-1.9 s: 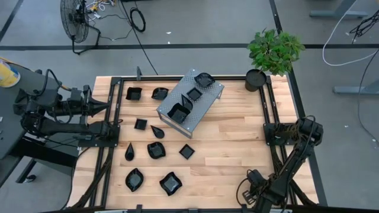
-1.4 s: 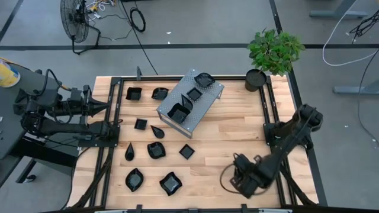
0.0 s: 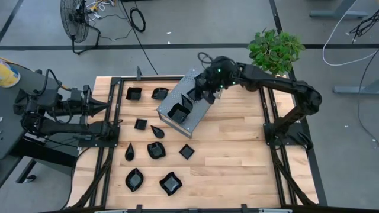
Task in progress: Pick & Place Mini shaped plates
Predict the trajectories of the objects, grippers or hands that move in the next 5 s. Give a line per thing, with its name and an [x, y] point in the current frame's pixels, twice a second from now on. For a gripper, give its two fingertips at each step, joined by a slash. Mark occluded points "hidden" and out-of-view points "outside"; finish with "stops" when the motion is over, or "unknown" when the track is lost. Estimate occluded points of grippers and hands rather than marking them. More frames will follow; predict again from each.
robot's right gripper: [200, 90]/[200, 90] [190, 90]/[190, 90] [188, 95]/[188, 95] [189, 96]/[189, 96] [189, 96]/[189, 96] [189, 97]/[189, 96] [189, 97]/[189, 95] [191, 94]/[191, 91] [195, 114]/[195, 111] [202, 144]/[201, 140] [201, 151]/[202, 148]

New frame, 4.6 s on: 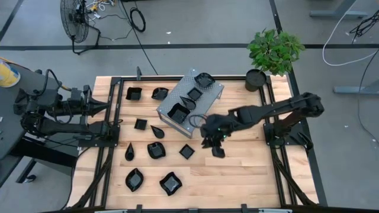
robot's right gripper: [203, 148]/[203, 145] [201, 149]/[202, 146] [200, 146]/[201, 143] [198, 149]/[200, 145] [194, 152]/[196, 148] [191, 154]/[193, 149] [190, 156]/[192, 152] [191, 154]/[191, 154] [191, 155]/[191, 155] [192, 155]/[192, 154] [187, 156]/[189, 151]

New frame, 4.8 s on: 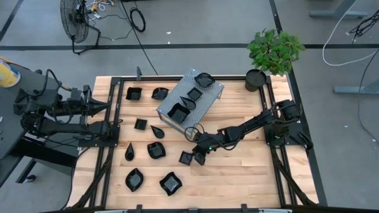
small black square dish: [186, 158] [186, 158] [186, 158] [186, 158] [185, 157] [183, 143] [189, 112] [193, 90] [193, 90] [193, 93] [194, 94]
robot's right gripper: [190, 155]/[191, 152] [187, 158]/[189, 153] [188, 158]/[189, 154] [188, 156]/[188, 155] [186, 155]/[186, 155] [187, 141]/[187, 141] [193, 103]/[193, 103] [199, 85]/[199, 85] [197, 87]/[197, 87] stops

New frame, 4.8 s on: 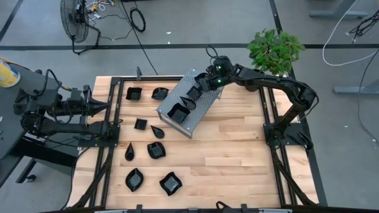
robot's right gripper: [197, 89]/[198, 89] [199, 85]/[201, 84] [202, 107]/[203, 102] [213, 117]/[213, 112] [227, 113]/[227, 113] [240, 112]/[240, 112] [251, 111]/[251, 111] [264, 108]/[264, 108] [278, 105]/[278, 105] [296, 99]/[296, 99] [295, 100]/[295, 99]

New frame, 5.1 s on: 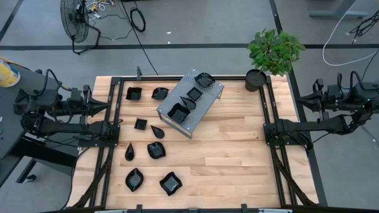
robot's left gripper: [110, 105]/[110, 106] [110, 105]/[110, 105] [110, 105]/[110, 105] [110, 105]/[110, 105] [110, 104]/[110, 104] [110, 103]/[110, 103] [114, 100]/[114, 100] [114, 100]/[114, 100] [112, 94]/[112, 94] [118, 94]/[120, 98] [125, 96]/[128, 106]

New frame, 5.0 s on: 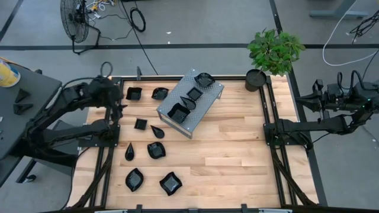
robot's left gripper: [125, 96]/[128, 106] [134, 99]/[135, 109] [136, 100]/[136, 109] [135, 97]/[137, 106] [134, 98]/[137, 106] [134, 96]/[136, 103] [136, 96]/[138, 102] [135, 97]/[138, 103] [133, 97]/[135, 103] [132, 97]/[134, 102] [132, 99]/[133, 100]

